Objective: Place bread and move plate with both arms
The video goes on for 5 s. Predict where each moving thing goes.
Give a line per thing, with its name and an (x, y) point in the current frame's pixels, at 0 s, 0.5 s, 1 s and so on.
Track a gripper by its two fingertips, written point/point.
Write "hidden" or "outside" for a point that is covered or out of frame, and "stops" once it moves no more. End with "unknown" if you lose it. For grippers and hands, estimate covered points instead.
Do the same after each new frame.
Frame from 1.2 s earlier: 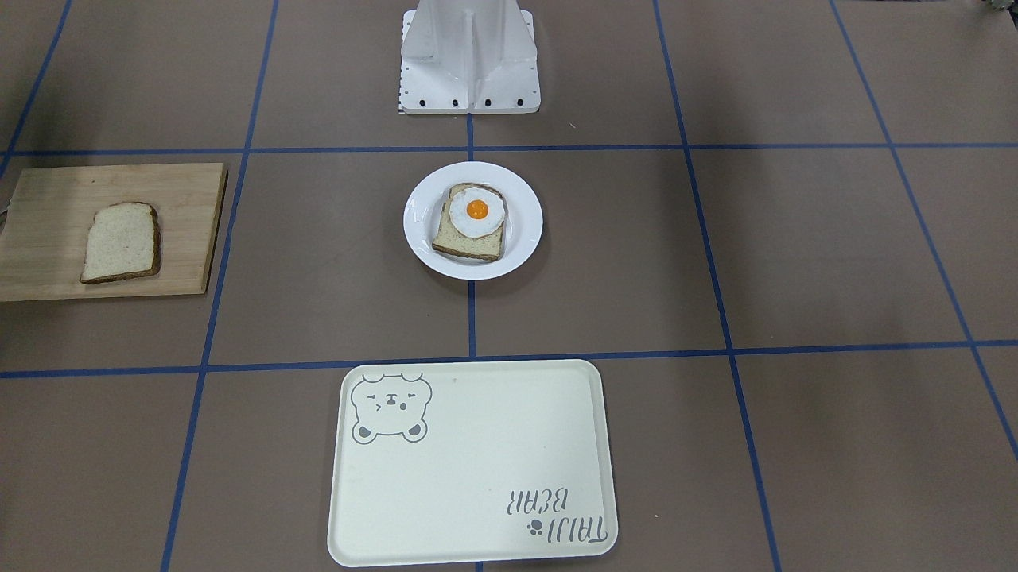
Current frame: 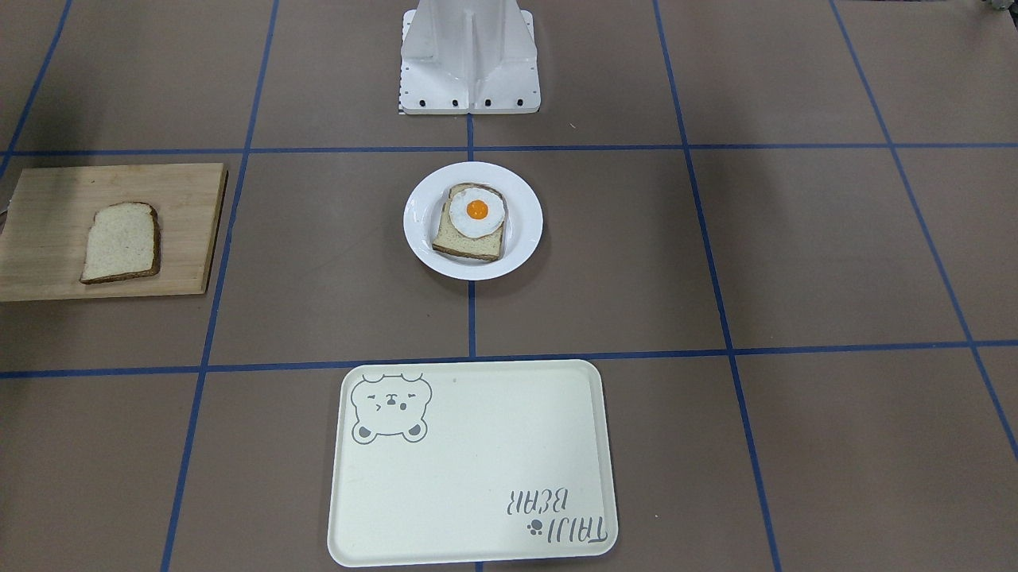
plain bread slice: (121, 243) (121, 243) (121, 243) (121, 243) (121, 243) (121, 243) (121, 242) (122, 240) (112, 235) (99, 230) (128, 234)
robot's right gripper: outside outside outside (60, 241)/(11, 250) (105, 259)/(70, 266) (110, 264)/(87, 269) (107, 264)/(101, 266) (96, 261)/(93, 262) (59, 245)/(59, 245) (62, 234)/(61, 234) (76, 237)/(76, 238)

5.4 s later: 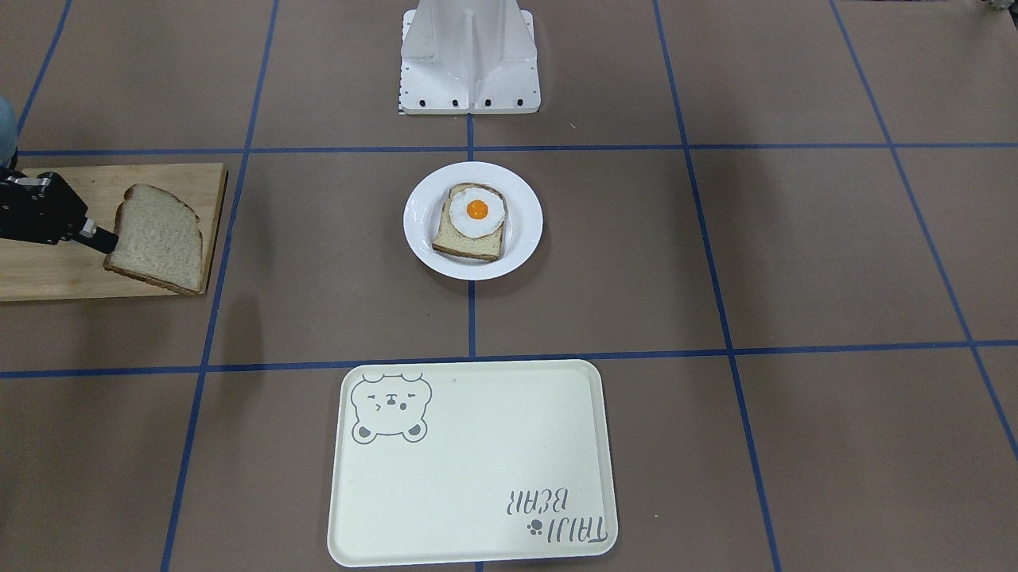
plain bread slice: (157, 240) (315, 228) (410, 215) (465, 200) (480, 200) (474, 206) stops
robot's left gripper: outside outside outside outside outside outside outside outside (1016, 239)/(959, 213) (881, 241)/(831, 218) (744, 225)/(700, 202)
robot's right gripper: (118, 248)/(117, 248) (273, 242)/(273, 242) (423, 204)/(422, 204) (467, 184)/(467, 185) (458, 200)/(457, 200) (441, 217)/(440, 217) (442, 218)/(420, 228) (397, 238)/(346, 249) (253, 298)/(185, 305) (27, 298)/outside outside

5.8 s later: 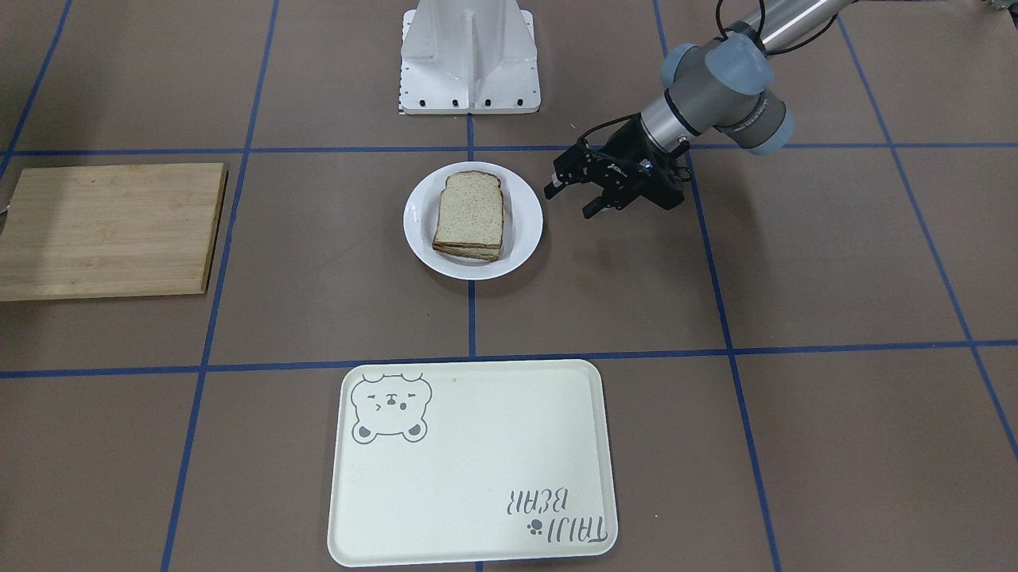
plain bread slice: (469, 211) (469, 211) (469, 211) (469, 211) (467, 208) (461, 200) (455, 198) (449, 203) (443, 208) (444, 243) (455, 321)
white round plate: (472, 221) (472, 221) (472, 221) (472, 221) (471, 220) (466, 217) (461, 218) (457, 224) (453, 229) (456, 262) (470, 336)
bread slice with egg topping: (469, 224) (469, 224) (469, 224) (469, 224) (467, 223) (461, 222) (456, 223) (453, 228) (449, 232) (453, 265) (468, 339)
fried egg: hidden hidden hidden hidden hidden hidden hidden hidden hidden (457, 250) (467, 322)
robot's left gripper: (584, 216)/(547, 196) (552, 215)/(528, 203) (544, 216)/(529, 207) (535, 208)/(522, 200) (527, 204)/(518, 199) (517, 202)/(510, 198) (514, 199)/(511, 198) (510, 193)/(508, 192) (505, 192)/(503, 191) (498, 210)/(497, 210) (510, 265)/(509, 265)

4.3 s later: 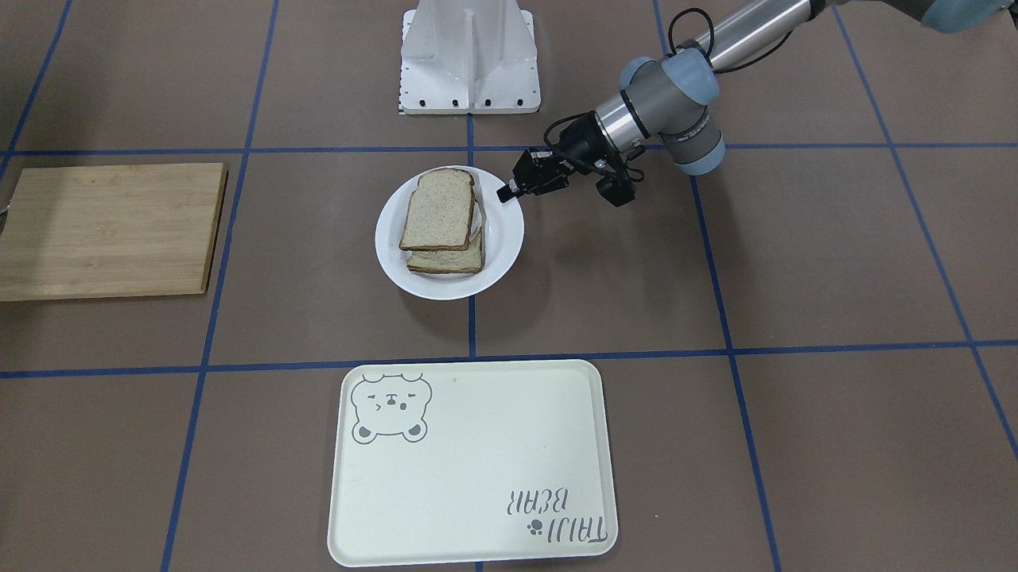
plain bread slice: (439, 211) (451, 290) (462, 374) (470, 451) (460, 458) (451, 465) stops
white round plate: (450, 232) (464, 306) (480, 385) (491, 454) (482, 458) (473, 463) stops
bread slice with egg topping: (447, 235) (462, 310) (479, 389) (491, 460) (481, 464) (471, 468) stops
fried egg: (453, 221) (463, 293) (474, 371) (481, 440) (472, 444) (463, 449) stops
robot's left gripper: (500, 200)/(498, 199) (505, 236)/(504, 236) (508, 323)/(508, 324) (502, 384)/(501, 385) (481, 390)/(480, 392) (485, 360)/(466, 372) (499, 305)/(469, 310) (586, 284)/(542, 274) (764, 284)/(708, 266) (974, 274)/(906, 252) outside

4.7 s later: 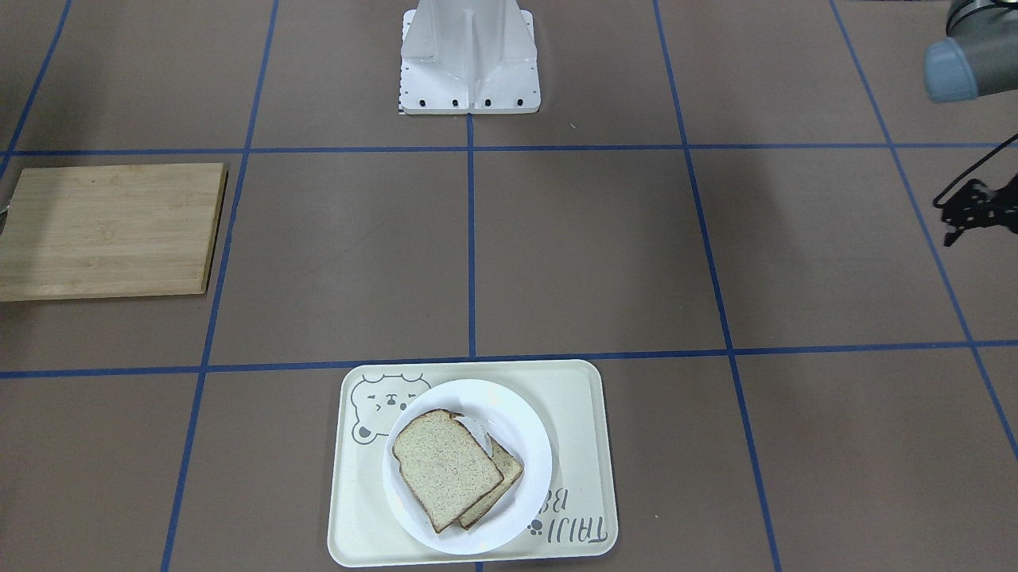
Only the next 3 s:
robot's left gripper: outside/(989, 229) outside outside outside outside stops

